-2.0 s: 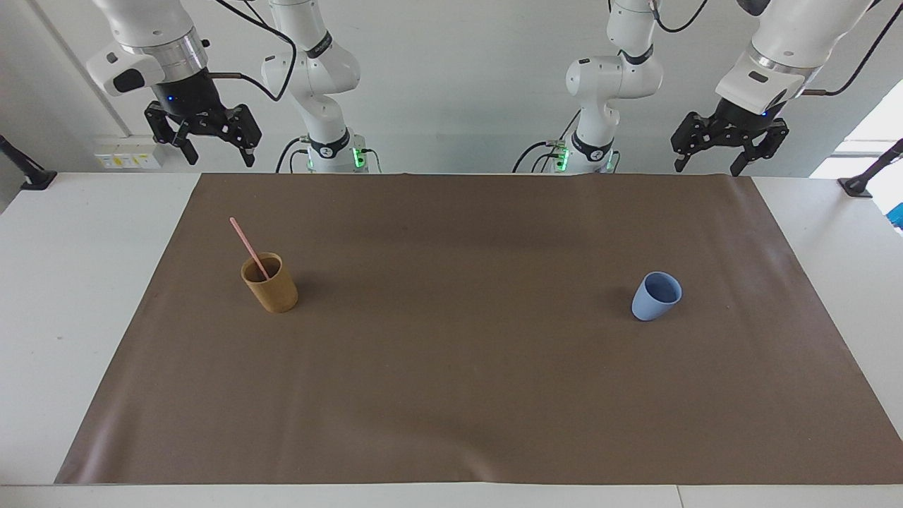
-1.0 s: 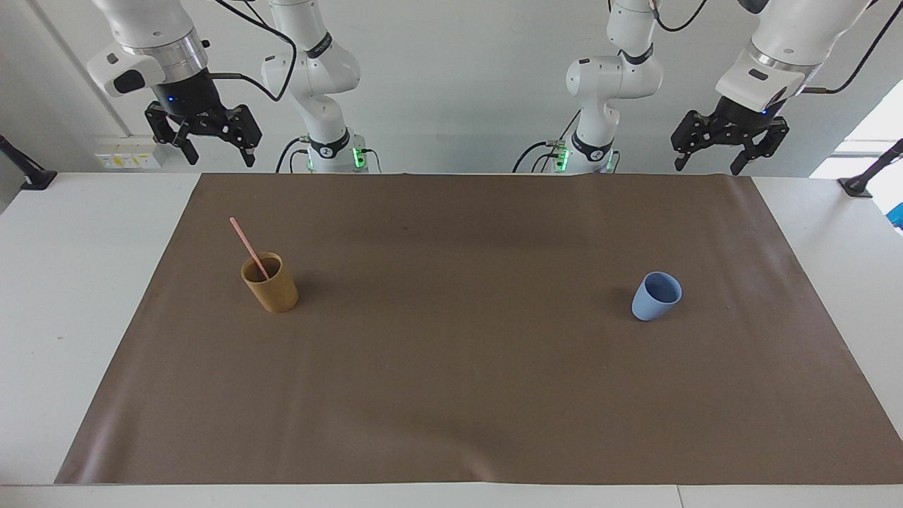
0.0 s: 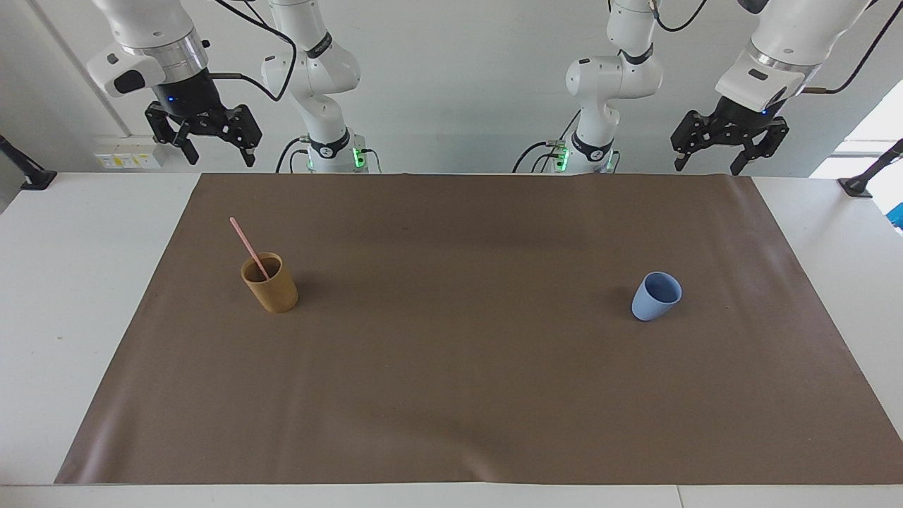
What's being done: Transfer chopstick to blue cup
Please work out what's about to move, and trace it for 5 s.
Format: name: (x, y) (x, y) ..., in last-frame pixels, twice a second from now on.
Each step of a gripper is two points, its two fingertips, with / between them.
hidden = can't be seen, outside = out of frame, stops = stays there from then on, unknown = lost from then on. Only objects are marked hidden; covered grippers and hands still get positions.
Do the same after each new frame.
blue cup: (656, 296) (656, 296) (656, 296) (656, 296) (656, 296) (656, 296) (656, 296) (655, 296) (629, 283) (527, 266) (470, 246)
robot's left gripper: (682, 166)/(735, 170) (683, 168)/(736, 171) (683, 168)/(736, 171) (689, 206)/(739, 208) (680, 251)/(727, 252) (671, 283)/(713, 283) (658, 300)/(694, 299) (662, 302)/(675, 302) (651, 287)/(653, 287) (532, 270)/(533, 270) (482, 249)/(484, 249)

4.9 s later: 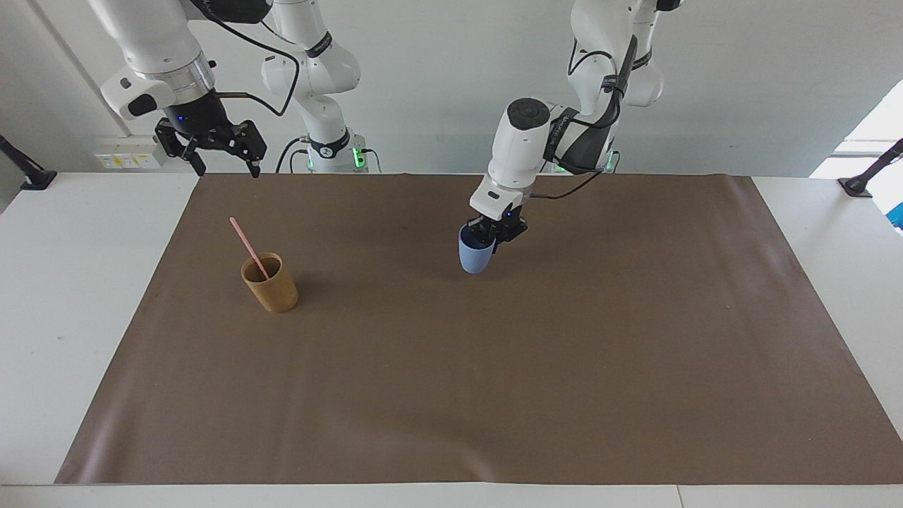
blue cup: (476, 248) (454, 239) stops
pink chopstick: (257, 261) (257, 261) (257, 261) (257, 261) (257, 261) (257, 261) (259, 261) (262, 257) (251, 239) (253, 202) (291, 173)
robot's left gripper: (489, 252)/(491, 252) (465, 243)/(466, 243) (450, 242)/(470, 241) (465, 220)/(503, 218) (538, 224)/(580, 223) (636, 205)/(687, 208) (685, 178)/(738, 181) (682, 166)/(732, 168) stops
robot's right gripper: (204, 172)/(255, 174) (205, 174)/(257, 173) (206, 176)/(258, 173) (210, 196)/(257, 177) (223, 228)/(261, 205) (227, 240)/(261, 217) (242, 233)/(247, 229) (242, 232)/(245, 230) (229, 213)/(232, 212) (210, 156)/(213, 155) (274, 139)/(277, 138)

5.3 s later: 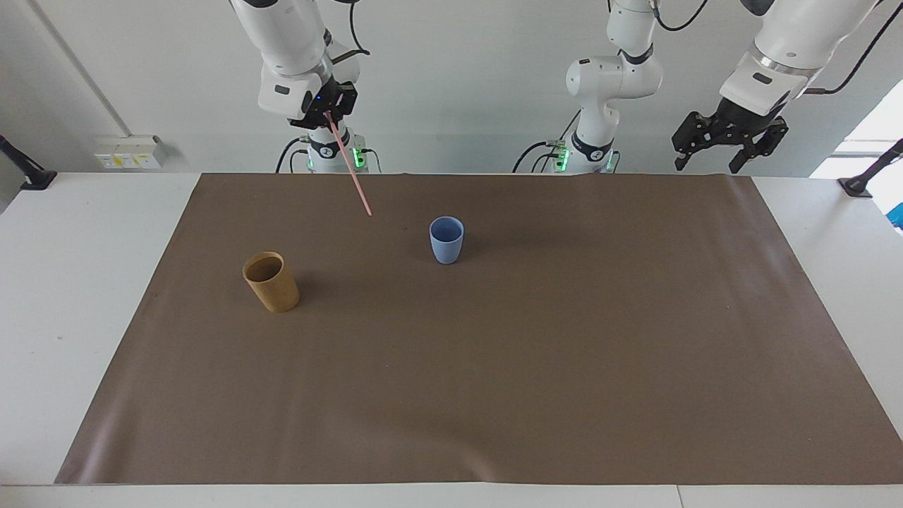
pink chopstick: (350, 164) (421, 167) (442, 183) (444, 201) (442, 215) stops
robot's right gripper: (333, 129)/(336, 127) (413, 129)/(415, 128) (442, 152)/(444, 151) (434, 160)/(437, 159) (438, 185)/(440, 185) (418, 199)/(448, 192) (352, 214)/(397, 210) (274, 200)/(321, 202) (204, 180)/(251, 184) (175, 163)/(228, 167) (187, 159)/(240, 161)

